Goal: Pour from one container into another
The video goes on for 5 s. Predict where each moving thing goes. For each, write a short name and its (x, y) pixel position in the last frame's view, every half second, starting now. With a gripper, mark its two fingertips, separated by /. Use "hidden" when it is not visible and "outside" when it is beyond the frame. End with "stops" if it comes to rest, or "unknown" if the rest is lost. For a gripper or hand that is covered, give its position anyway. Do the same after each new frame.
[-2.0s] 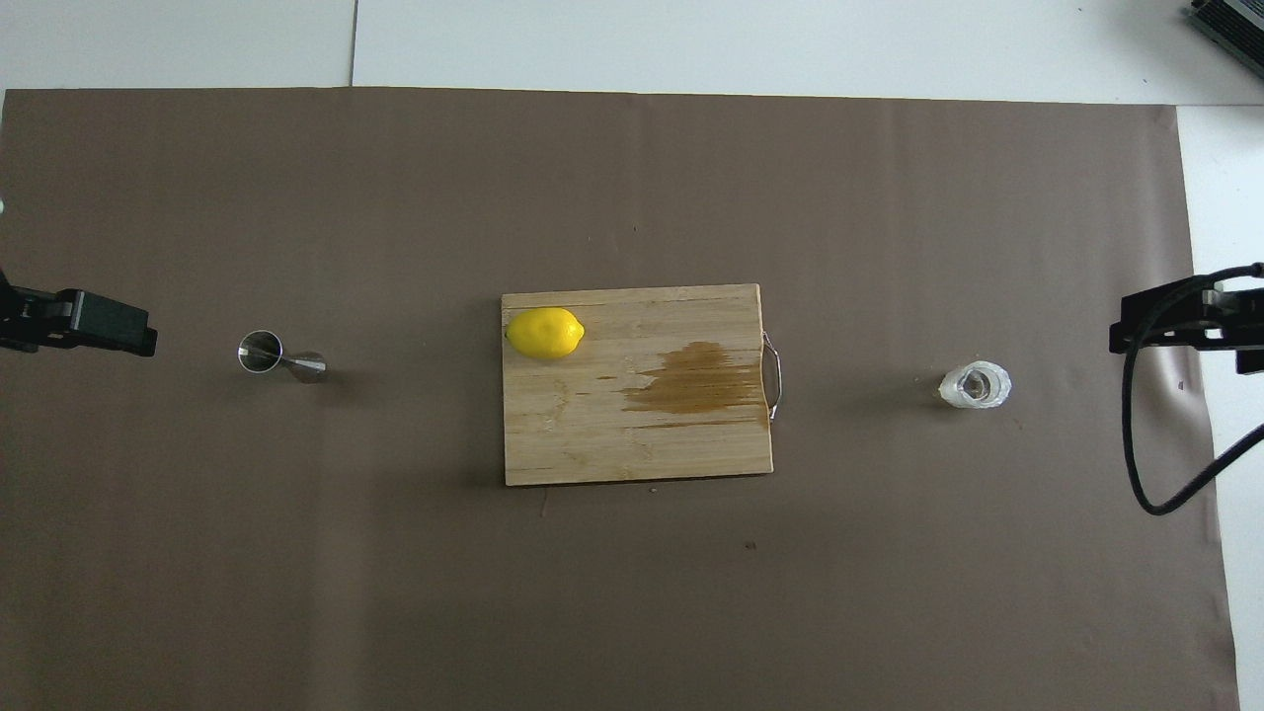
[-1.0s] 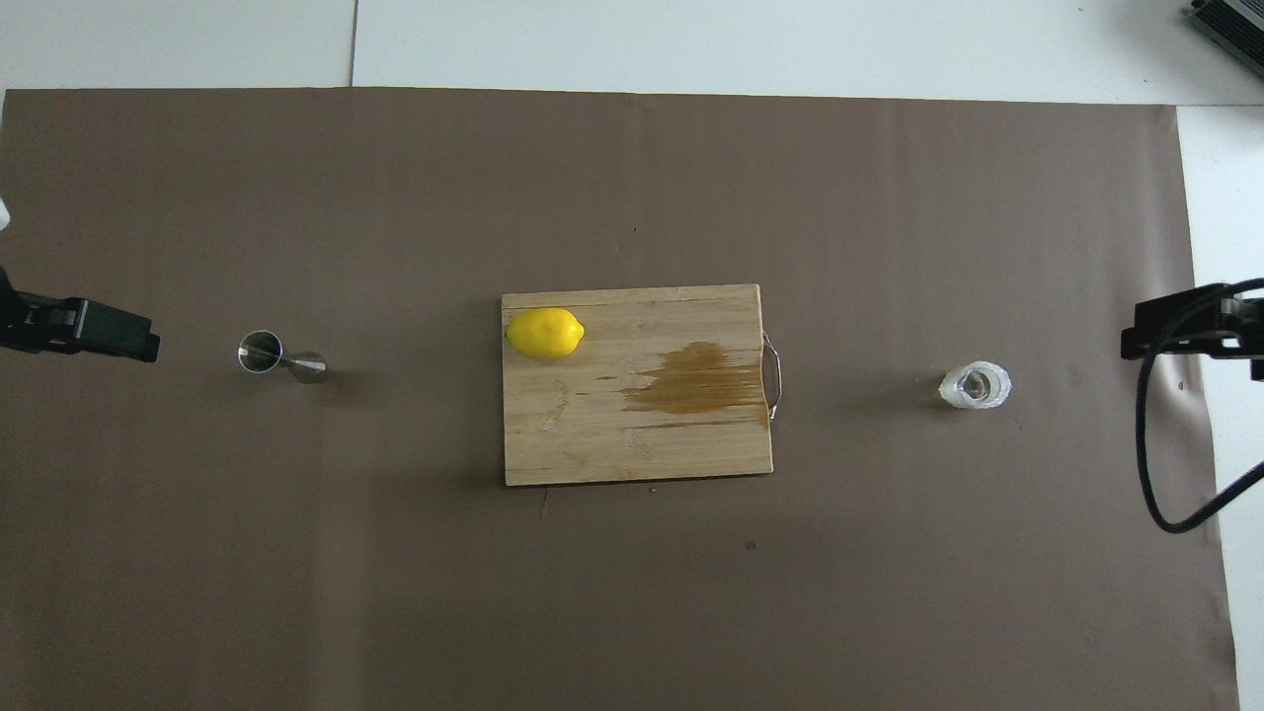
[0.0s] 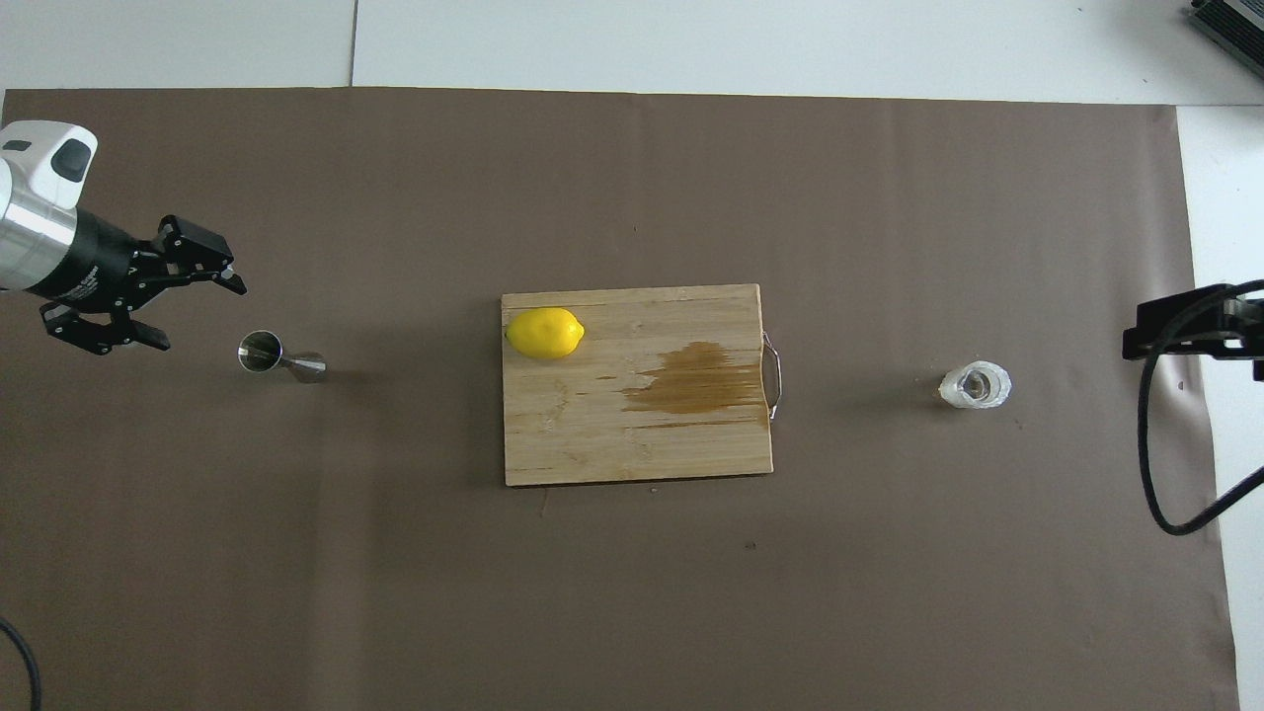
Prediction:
steel jigger: (280, 357) (280, 357) (280, 357) (280, 357) (280, 357) (280, 357) (280, 357) (284, 349) (312, 300) (413, 285) (567, 297)
robot's left gripper: (234, 287)/(160, 336) (249, 299)/(224, 379) (242, 300)/(253, 375) (247, 318)/(267, 386) (247, 318)/(267, 386) (255, 324)/(271, 379) (262, 332)/(273, 369) (264, 321)/(274, 359) (314, 260)/(324, 302) (430, 263)/(439, 306) (563, 262)/(579, 305)

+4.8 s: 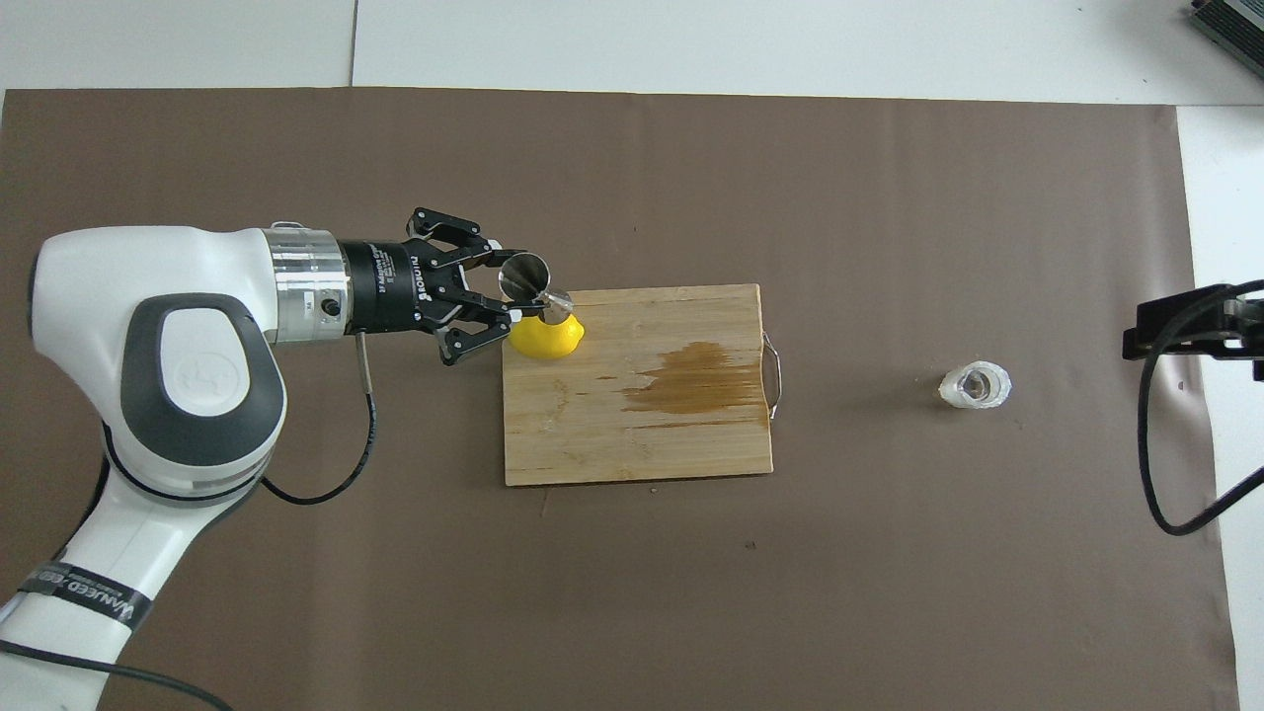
steel jigger: (533, 286) (636, 319) (675, 361) (680, 375) stops
robot's left gripper: (519, 258)/(531, 302) (627, 292)/(648, 332) (673, 346)/(700, 381) (666, 354)/(692, 387) (669, 359)/(696, 393) (656, 351)/(700, 404) (650, 323)/(704, 388) (540, 236)/(583, 310) (449, 163)/(453, 260) (430, 158)/(382, 235) (337, 192)/(251, 217)
robot's right gripper: (1258, 364)/(1135, 345) (1258, 364)/(1135, 345) (1259, 365)/(1136, 345) (1257, 345)/(1136, 334) (1233, 358)/(1116, 350) (1226, 352)/(1109, 344) (1212, 347)/(1099, 355) (1142, 356)/(1067, 416) (1091, 354)/(1061, 437) (1046, 351)/(1040, 427) (1002, 351)/(1000, 421)

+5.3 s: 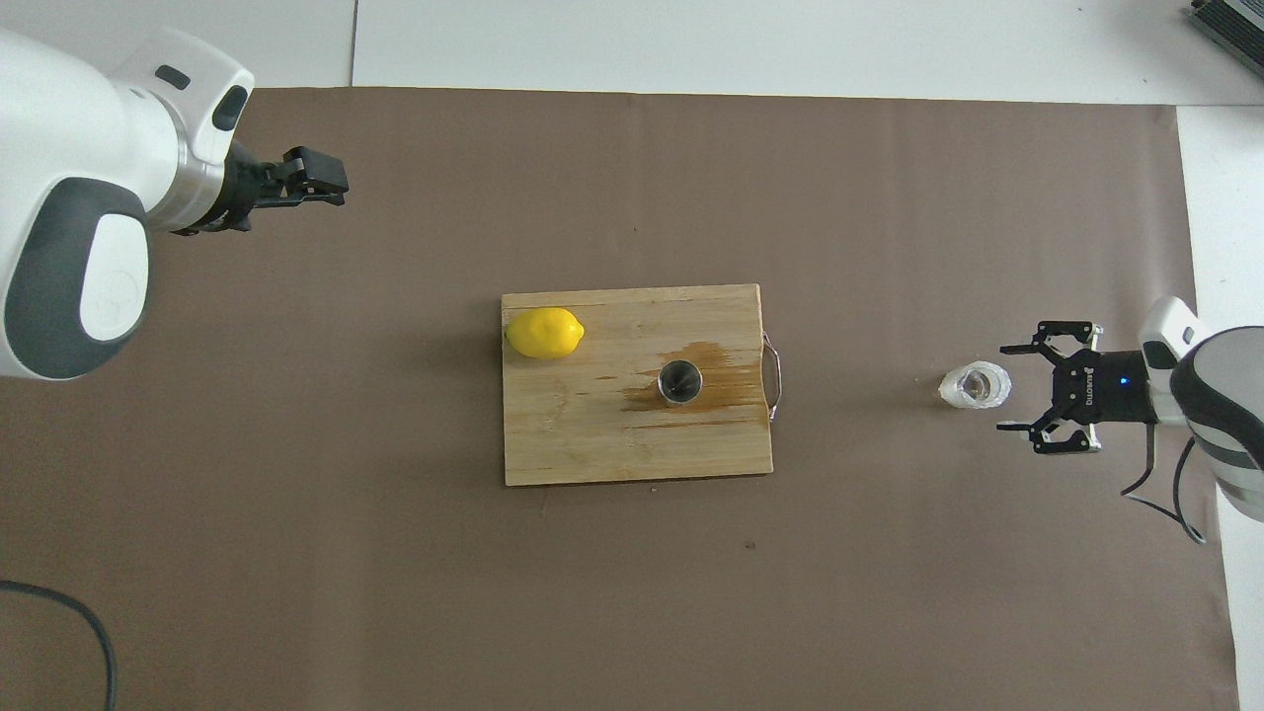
small clear glass: (976, 385) (970, 391) (954, 368) (890, 341) (820, 316) (764, 321) (741, 330) hidden hidden (742, 363) (743, 365)
robot's left gripper: (252, 230)/(159, 233) (129, 276)/(24, 268) (138, 328)/(21, 327) (160, 352)/(47, 352) stops
robot's right gripper: (969, 364)/(969, 431) (958, 375)/(957, 412) (948, 350)/(945, 387) (881, 324)/(878, 363) (826, 302)/(820, 344) (778, 307)/(772, 350) (758, 304)/(757, 348) (739, 309)/(743, 352) (744, 326)/(752, 369) (741, 337)/(750, 379) (743, 343)/(753, 385)

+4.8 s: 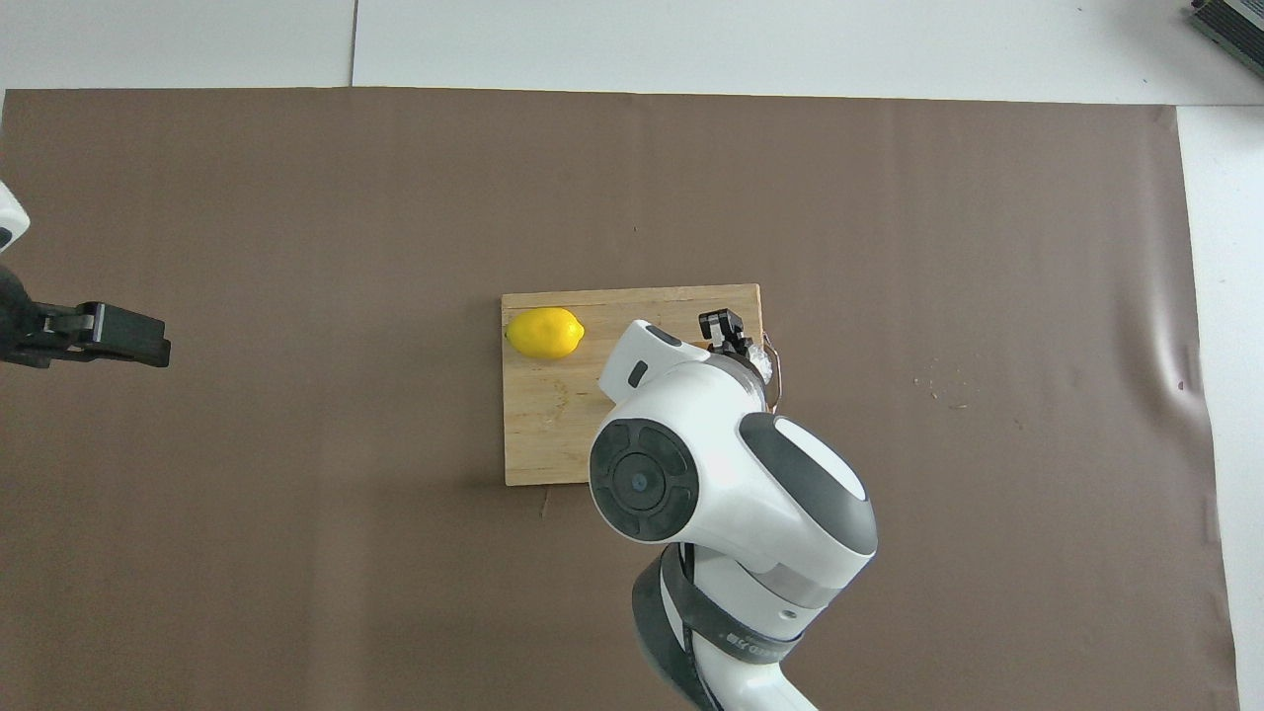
small clear glass: (743, 365) (743, 365) (737, 367) (739, 365) (739, 365) (739, 361) (729, 363) hidden hidden (803, 336) (850, 344)
robot's right gripper: (742, 342)/(752, 384) (738, 345)/(749, 387) (736, 343)/(748, 385) (740, 341)/(751, 383) (741, 341)/(752, 383) (738, 335)/(746, 378) (729, 340)/(731, 383) (737, 341)/(735, 384) (752, 340)/(749, 383) (820, 320)/(819, 363) (873, 338)/(877, 378)

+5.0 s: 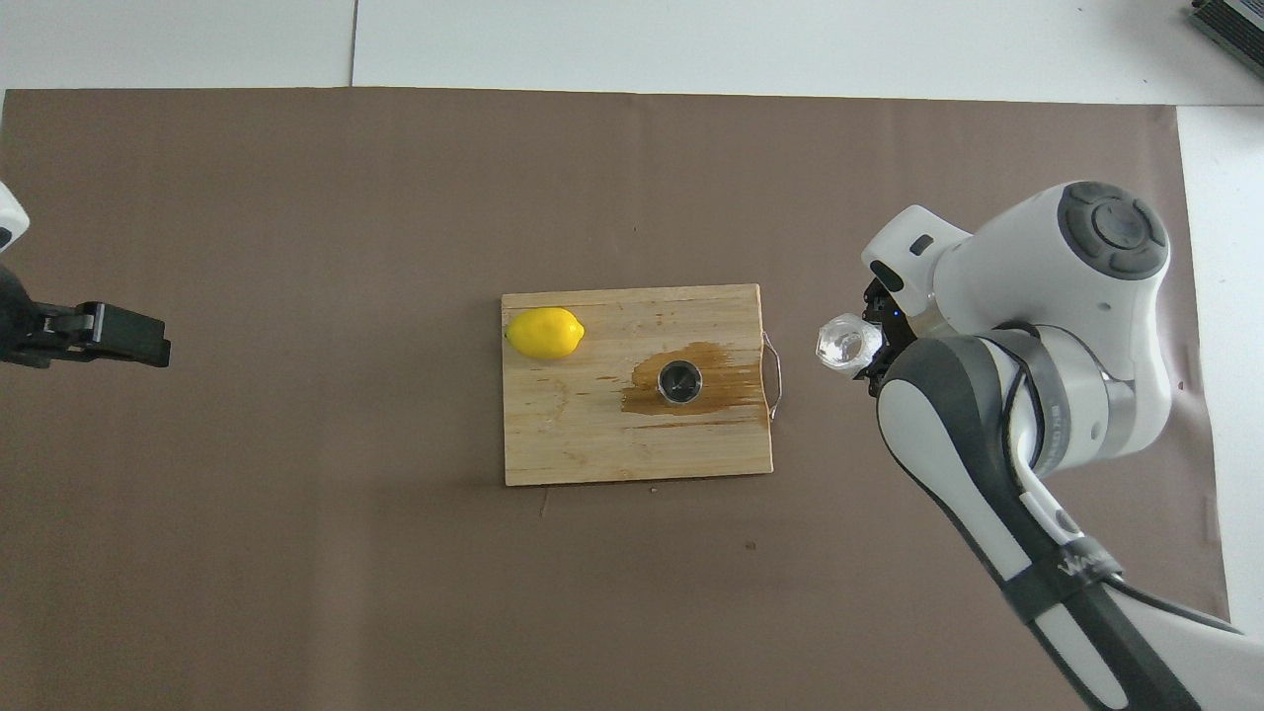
small clear glass: (849, 344) (914, 374) (956, 394) stops
robot's right gripper: (873, 338)/(877, 378) (929, 367)/(936, 405) (955, 381)/(962, 417) (953, 366)/(965, 434) (967, 360)/(972, 434) (999, 292)/(986, 376) (1017, 239)/(979, 325) (1081, 196)/(1000, 264) (1131, 198)/(1025, 234) (1147, 245)/(1035, 261) (1175, 298)/(1062, 298)

